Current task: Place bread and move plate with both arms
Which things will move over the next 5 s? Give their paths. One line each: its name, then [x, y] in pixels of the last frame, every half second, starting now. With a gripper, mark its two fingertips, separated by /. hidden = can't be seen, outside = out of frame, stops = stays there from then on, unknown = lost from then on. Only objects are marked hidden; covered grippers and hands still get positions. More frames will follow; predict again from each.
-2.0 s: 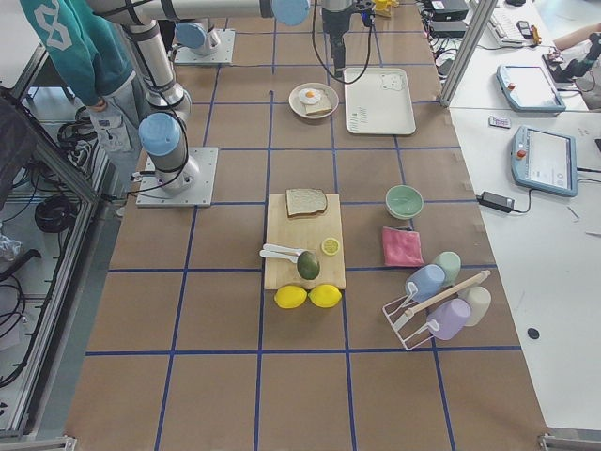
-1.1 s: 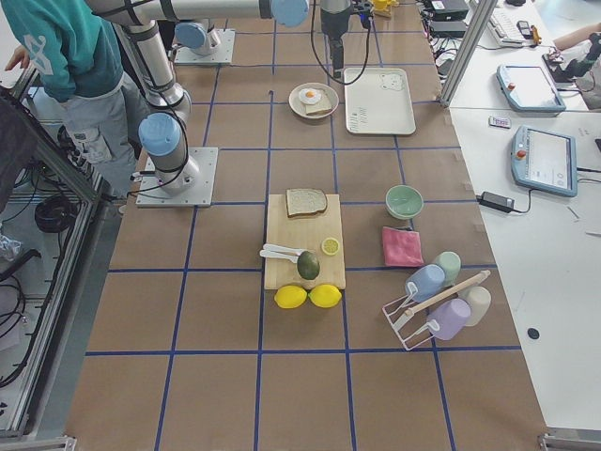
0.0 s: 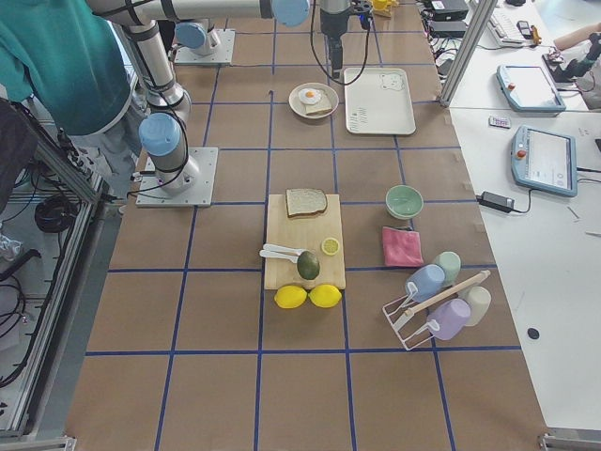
robot's right gripper: [333, 60]/[336, 78] [331, 64]/[334, 82] [320, 99]/[322, 114] [300, 150]/[300, 164] [283, 172]/[282, 187] [286, 183]/[285, 197] [285, 190]/[286, 203] [284, 193]/[286, 205] [286, 191]/[288, 203] [285, 193]/[287, 203] [286, 197]/[286, 201]

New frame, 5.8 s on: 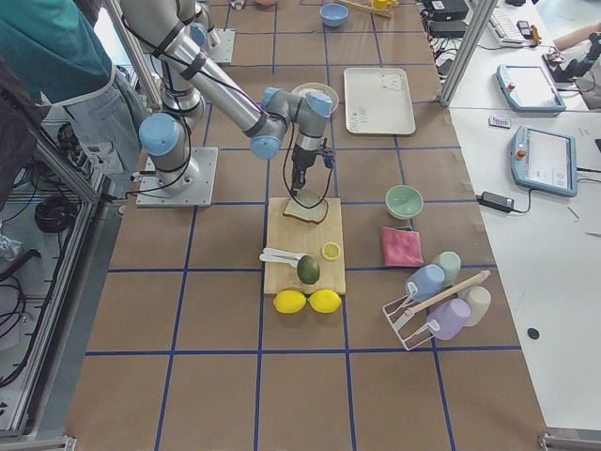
plain bread slice: [306, 207] [319, 177] [327, 142] [326, 111] [317, 92] [315, 93] [314, 95] stops
robot's right gripper: [293, 194]/[293, 195] [308, 175]/[308, 176] [316, 133]/[317, 134] [307, 98]/[308, 99] [300, 83]/[300, 84] [297, 84]/[297, 85] [297, 86]/[297, 87] [304, 71]/[303, 80] [319, 57]/[320, 70] [334, 50]/[339, 66] [333, 41]/[341, 58]

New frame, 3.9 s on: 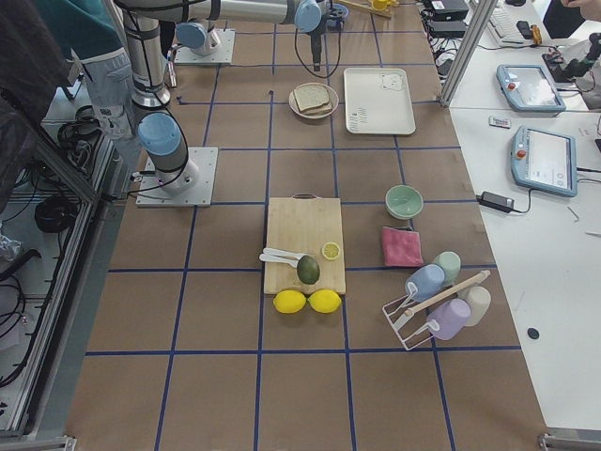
plain bread slice: [311, 97] [311, 97] [311, 97] [311, 97] [311, 97] [311, 97] [312, 96] [313, 94] [316, 92] [339, 83] [360, 77]
round cream plate: [314, 101] [314, 101] [314, 101] [314, 101] [314, 101] [314, 101] [314, 100] [315, 98] [318, 96] [341, 87] [362, 81]
robot's left gripper: outside outside outside [307, 28]/[309, 37] [303, 60]/[307, 66] [303, 76]/[307, 81] [302, 82]/[306, 86] [304, 85]/[305, 86] [309, 83]/[309, 83] [323, 76]/[323, 76] [353, 70]/[353, 70]
robot's right gripper: [317, 58]/[317, 71] [334, 51]/[338, 67] [334, 42]/[341, 58] [334, 55]/[340, 73] stops

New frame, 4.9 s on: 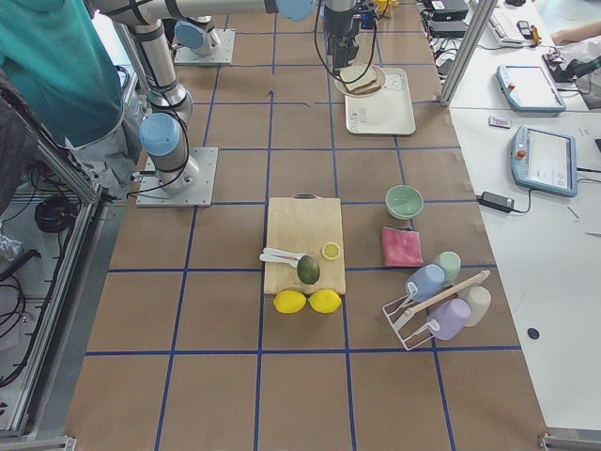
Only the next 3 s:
plain bread slice: [359, 76] [367, 82] [375, 89] stops
round cream plate: [361, 80] [369, 86] [377, 92] stops
robot's left gripper: [348, 70]/[349, 70] [368, 77]/[368, 77] [367, 81]/[369, 81] [361, 62]/[370, 66] [343, 27]/[353, 33] outside outside

